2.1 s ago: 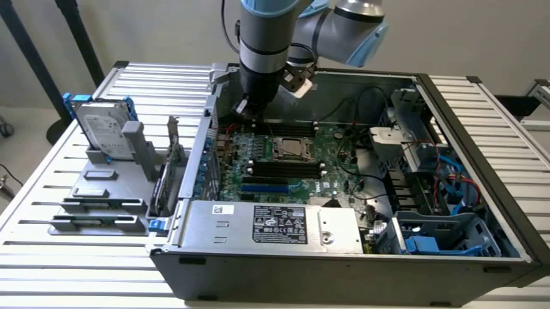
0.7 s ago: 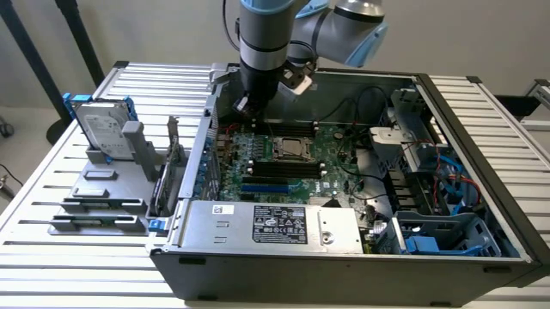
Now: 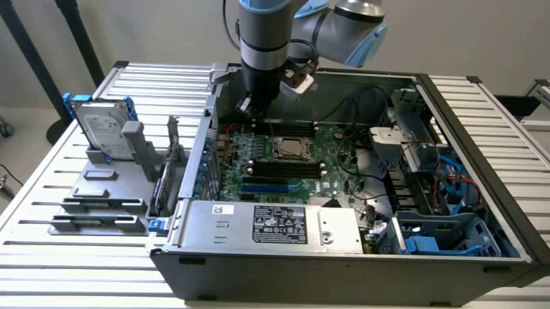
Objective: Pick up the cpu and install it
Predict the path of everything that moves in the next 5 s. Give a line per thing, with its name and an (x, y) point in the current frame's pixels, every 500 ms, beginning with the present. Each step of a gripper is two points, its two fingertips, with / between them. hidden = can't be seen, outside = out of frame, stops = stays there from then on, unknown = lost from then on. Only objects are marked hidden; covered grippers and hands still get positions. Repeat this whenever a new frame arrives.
metal CPU socket lever: (271, 124) (273, 124) (276, 124) (283, 126) (285, 127) stops
gripper: (262, 116)/(262, 116) (266, 116)/(266, 116) (270, 116)/(270, 116) (274, 116)/(274, 116) (275, 118)/(275, 118) (276, 120)/(276, 120) (276, 123)/(276, 123) (276, 126)/(276, 126) stops

